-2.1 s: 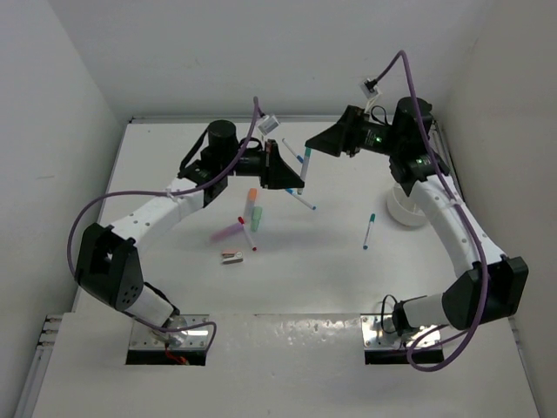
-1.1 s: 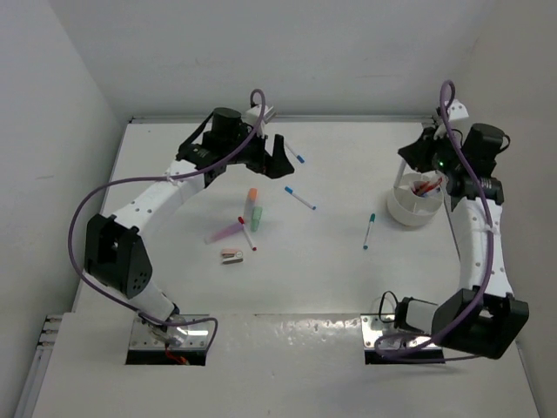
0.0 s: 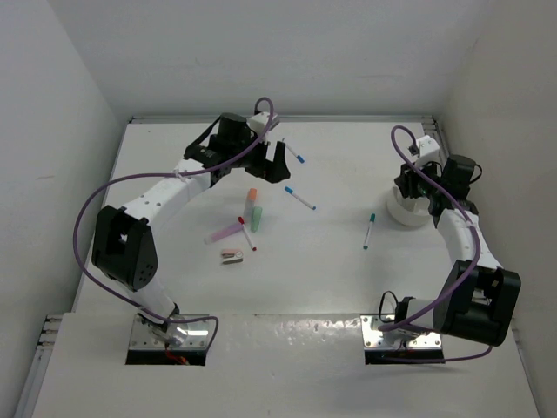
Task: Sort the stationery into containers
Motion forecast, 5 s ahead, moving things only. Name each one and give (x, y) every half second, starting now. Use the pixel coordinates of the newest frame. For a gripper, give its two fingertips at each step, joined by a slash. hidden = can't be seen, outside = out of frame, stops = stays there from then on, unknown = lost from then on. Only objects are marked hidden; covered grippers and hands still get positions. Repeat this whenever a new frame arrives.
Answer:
left gripper: (281, 180)/(290, 175) (279, 190)/(294, 179) (281, 192)/(295, 186) (288, 199)/(300, 193) (296, 205)/(304, 200) (302, 210)/(307, 206) (310, 216)/(311, 213) (319, 221)/(315, 219) (321, 221)/(317, 218) (323, 221)/(318, 218) (321, 230)/(315, 225)
right gripper: (395, 182)/(404, 172) (389, 162)/(400, 177) (383, 164)/(397, 179) (385, 166)/(399, 181) (387, 168)/(402, 183) (385, 172)/(400, 186) (350, 192)/(367, 199) (317, 211)/(335, 212) (314, 214)/(328, 215) (312, 217)/(322, 218) (308, 220)/(320, 221)

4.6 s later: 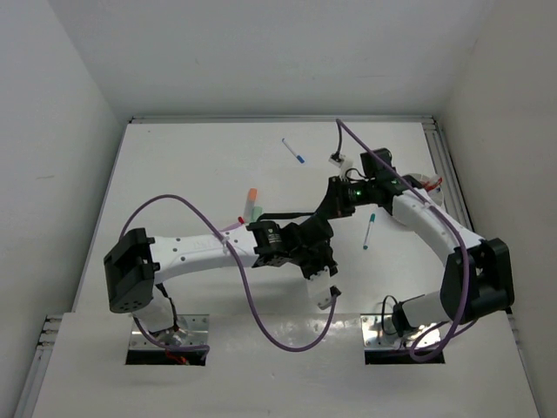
light-blue-capped white marker: hidden hidden hidden (353, 257) (357, 258) (356, 258) (351, 251) (355, 222) (395, 183) (398, 189) (402, 195)
left gripper: (324, 221)/(319, 218) (321, 233)/(314, 227) (316, 246)/(311, 226) (300, 254)/(306, 208) (254, 224)/(279, 196) (247, 218)/(272, 188) (245, 215)/(269, 183) (246, 211)/(268, 182) (248, 202)/(265, 179) (241, 205)/(258, 183) (234, 208)/(251, 187)
right gripper: (312, 218)/(320, 219) (306, 221)/(319, 222) (313, 227)/(329, 226) (338, 237)/(354, 233) (347, 243)/(363, 237) (347, 247)/(358, 243) (342, 241)/(347, 239) (349, 211)/(353, 209) (392, 172)/(396, 170) (392, 177)/(399, 182) (393, 183)/(402, 194)

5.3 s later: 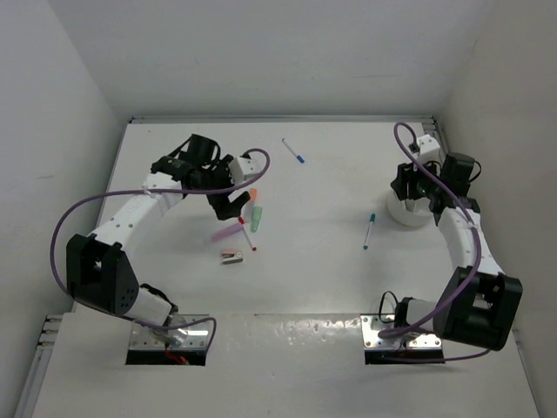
red-capped white marker: (247, 233) (247, 233) (247, 233) hidden hidden hidden (284, 259) (293, 257) (303, 258) (304, 260) (311, 251)
pink highlighter: (225, 233) (225, 233) (225, 233) (224, 233) (223, 233) hidden (202, 244) stops
left gripper: (226, 219)/(245, 205) (234, 229)/(251, 219) (240, 242)/(255, 232) (247, 247)/(256, 240) (251, 247)/(256, 244) (271, 253)/(275, 250) (287, 268)/(291, 266) (298, 273)/(304, 271) (308, 274)/(313, 273) (308, 275)/(313, 274) (309, 275)/(314, 267)
right gripper: (391, 185)/(400, 199) (376, 176)/(390, 192) (371, 185)/(386, 198) (371, 187)/(386, 199) (370, 190)/(385, 200) (357, 198)/(376, 206) (330, 211)/(351, 213) (307, 225)/(326, 228) (293, 237)/(310, 238) (294, 245)/(303, 244) (303, 238)/(308, 239)

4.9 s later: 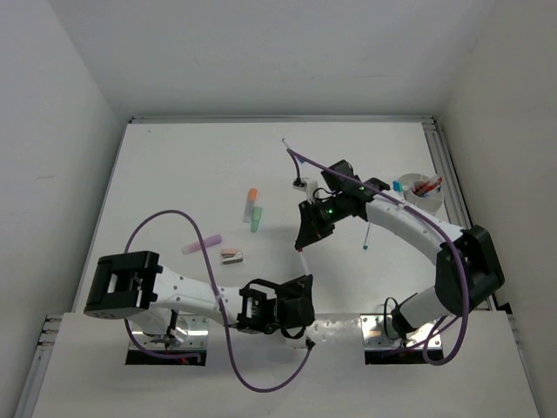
red-capped white marker: (304, 260) (344, 211) (383, 178) (400, 184) (400, 197) hidden hidden (400, 199) stops
teal-capped white marker: (369, 231) (369, 231) (369, 231) (369, 231) (369, 231) (369, 231) (369, 231) (369, 231) (369, 231) (366, 231) (371, 208)
left gripper: (307, 276)/(312, 275) (315, 271)/(319, 233) (295, 239)/(304, 204) (283, 217)/(298, 211) (314, 224)/(328, 216) (275, 186)/(282, 179) (253, 175)/(257, 168) (246, 175)/(251, 169) stops
right gripper: (295, 248)/(300, 249) (339, 196)/(344, 197) (381, 162)/(386, 164) (397, 168)/(402, 174) (394, 182)/(405, 195) (363, 200)/(374, 208) (357, 212)/(371, 216) (364, 218)/(378, 220) (362, 219)/(377, 221) (365, 219)/(370, 220) (369, 194)/(374, 195)

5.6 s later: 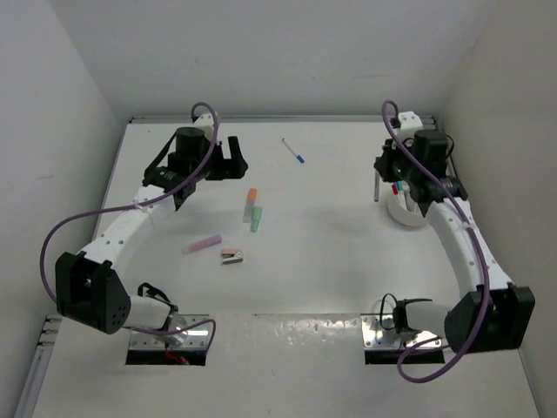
teal-capped white marker: (377, 182) (405, 185) (407, 186) (406, 196) hidden hidden hidden hidden hidden hidden hidden
dark-blue-capped white marker: (293, 151) (293, 151) (293, 151) (293, 151) (293, 151) (293, 151) (293, 151) (294, 156) (296, 157) (288, 186) (285, 209)
left gripper: (241, 179)/(248, 166) (247, 177)/(258, 165) (255, 166)/(271, 156) (248, 165)/(264, 157) (230, 164)/(247, 155) (222, 172)/(242, 165) (220, 172)/(240, 166) (219, 172)/(239, 166) (216, 176)/(237, 168) (242, 209)/(250, 176) (254, 237)/(262, 187)
right gripper: (374, 165)/(379, 168) (402, 170)/(406, 171) (403, 172)/(408, 174) (379, 165)/(389, 181) (313, 151)/(325, 159) (294, 156)/(305, 160) (295, 162)/(304, 166) (298, 165)/(305, 167) (303, 165)/(308, 166) (299, 193)/(306, 196) (292, 214)/(298, 216)

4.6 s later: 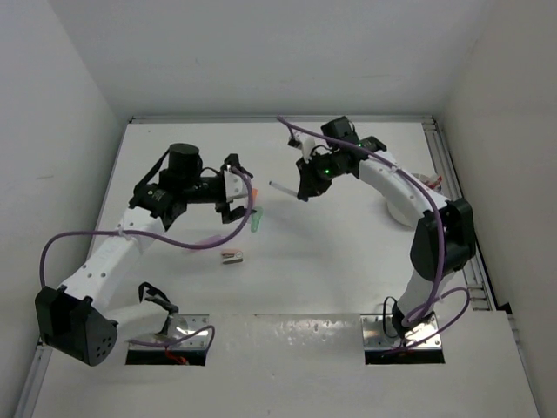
dark-blue-capped white marker: (287, 191) (285, 212) (281, 217) (283, 194) (284, 165) (283, 160) (321, 164) (396, 175) (411, 187) (405, 193) (404, 195)
left gripper: (246, 214)/(252, 177) (255, 241)/(263, 189) (264, 235)/(272, 195) (272, 214)/(276, 203) (284, 192)/(287, 189) (288, 187)/(291, 183) (277, 187)/(285, 180) (253, 188)/(270, 176) (248, 187)/(265, 177) (236, 189)/(252, 180) (210, 208)/(225, 201)
right gripper: (298, 198)/(305, 200) (291, 216)/(297, 218) (290, 217)/(298, 219) (304, 165)/(324, 170) (293, 148)/(313, 152) (281, 146)/(290, 147) (317, 154)/(321, 153) (392, 166)/(396, 167) (405, 174)/(411, 177) (402, 177)/(409, 199) (395, 180)/(406, 195)

